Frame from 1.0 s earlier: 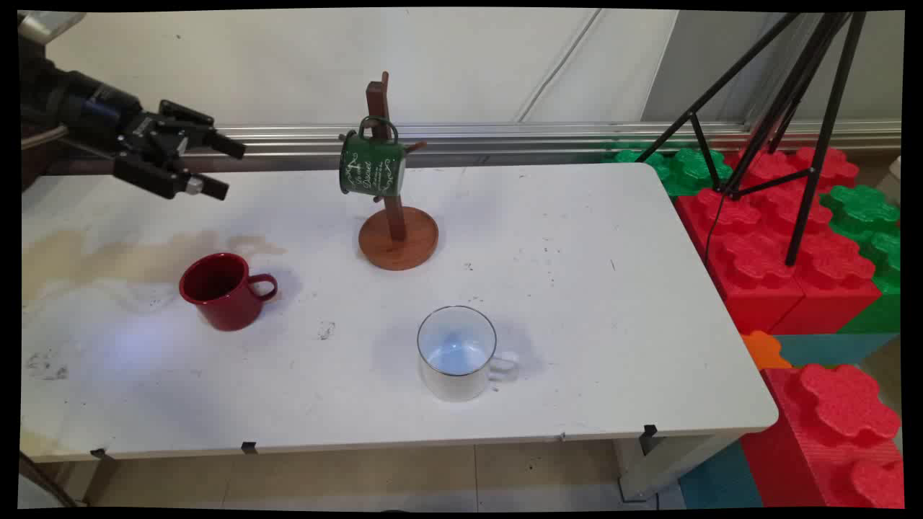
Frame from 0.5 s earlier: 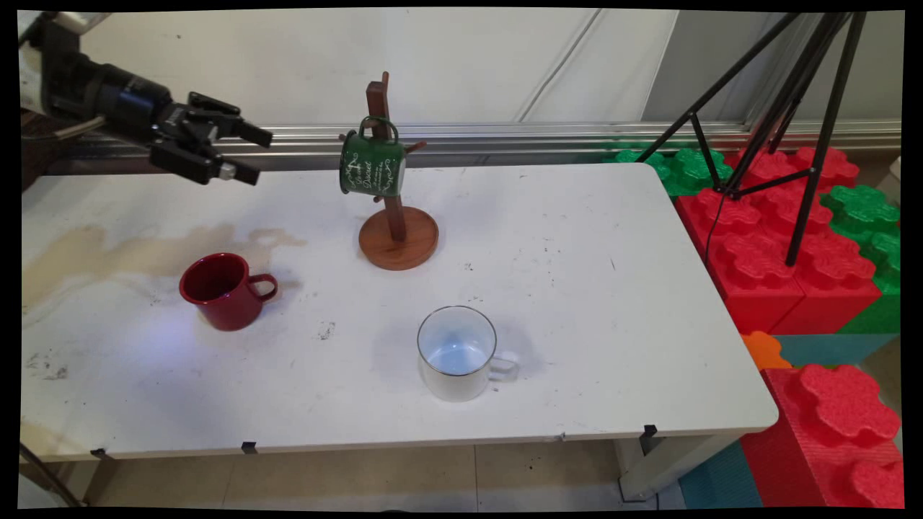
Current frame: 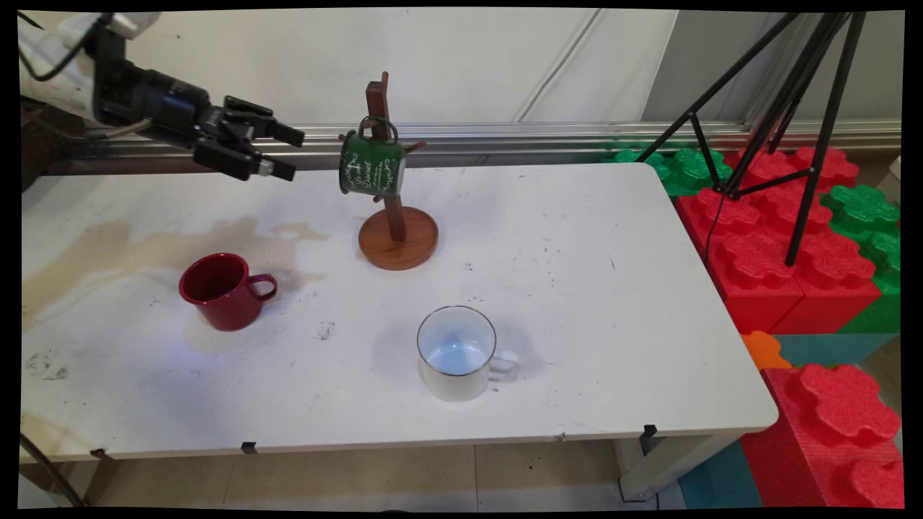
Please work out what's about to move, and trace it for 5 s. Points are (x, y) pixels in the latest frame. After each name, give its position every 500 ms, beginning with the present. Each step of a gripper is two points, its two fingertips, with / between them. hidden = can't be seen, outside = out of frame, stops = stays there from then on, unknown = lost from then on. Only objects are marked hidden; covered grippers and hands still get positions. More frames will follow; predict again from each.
green enamel mug: (372, 163) (372, 163) (372, 163) (372, 163) (372, 163) (372, 164) (371, 166) (370, 168) (369, 163) (365, 157) (351, 161)
black robot gripper: (293, 173)/(301, 140) (319, 178)/(327, 148) (346, 186)/(350, 156) (356, 186)/(359, 158) (365, 187)/(366, 164) (370, 187)/(370, 172) (374, 187)/(373, 176) (373, 187)/(373, 178) (372, 182)/(372, 173) (367, 177)/(367, 168) (351, 183)/(351, 174)

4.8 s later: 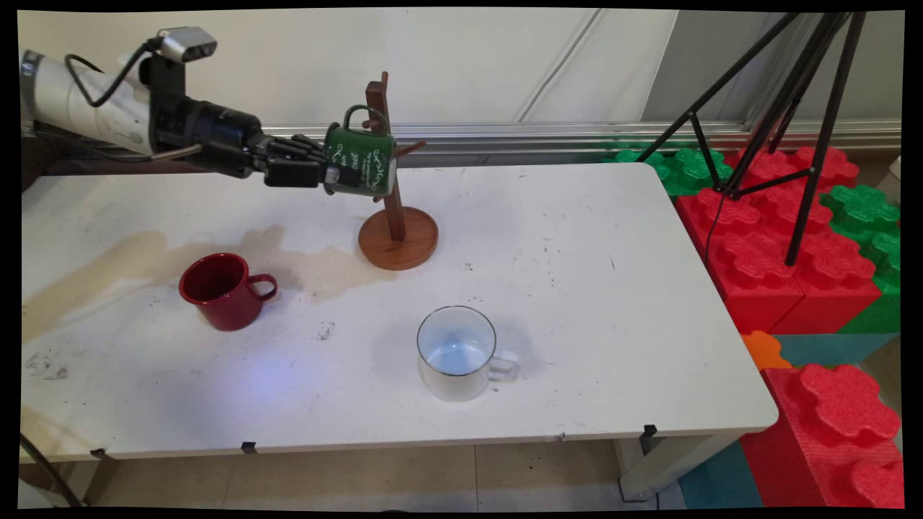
green enamel mug: (359, 157) (340, 167) (310, 179) (282, 185) (257, 185) (237, 190) (226, 198) (226, 205) (230, 212) (235, 220) (237, 228)
black robot gripper: (361, 179)/(361, 170) (337, 190)/(338, 181) (305, 204)/(307, 194) (275, 211)/(279, 202) (249, 210)/(253, 203) (228, 214)/(233, 207) (216, 220)/(222, 214) (217, 226)/(223, 221) (220, 233)/(226, 228) (223, 240)/(229, 235) (221, 252)/(233, 234)

